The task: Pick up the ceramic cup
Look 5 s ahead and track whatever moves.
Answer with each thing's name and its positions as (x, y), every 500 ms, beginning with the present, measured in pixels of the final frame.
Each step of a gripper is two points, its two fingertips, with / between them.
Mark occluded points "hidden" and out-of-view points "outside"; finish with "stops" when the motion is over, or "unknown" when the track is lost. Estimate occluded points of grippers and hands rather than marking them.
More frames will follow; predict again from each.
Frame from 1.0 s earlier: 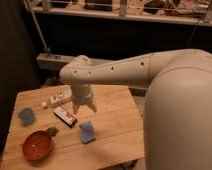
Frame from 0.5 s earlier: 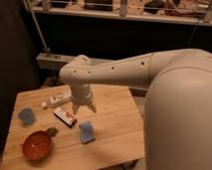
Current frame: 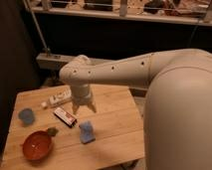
robot's right gripper: (74, 112)/(95, 110) (74, 112)/(95, 110) (74, 112)/(95, 110) (74, 112)/(95, 110) (74, 112)/(95, 110) (74, 112)/(95, 110) (74, 112)/(95, 110) (74, 112)/(95, 110) (74, 112)/(95, 110) (71, 110)/(92, 108) (54, 109)/(74, 103)

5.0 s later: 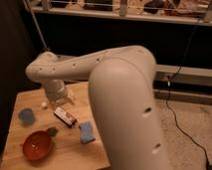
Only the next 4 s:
blue-gray ceramic cup: (26, 116) (26, 116) (26, 116) (26, 116) (24, 113) (19, 93) (56, 97) (65, 98) (66, 96)
robot's right gripper: (54, 109)/(74, 103) (32, 112)/(51, 103) (24, 114)/(43, 105) (28, 117)/(41, 110) (27, 114)/(31, 111) (26, 92)/(31, 88) (63, 98)/(68, 96) (69, 99)/(73, 98) (69, 97)/(74, 95)

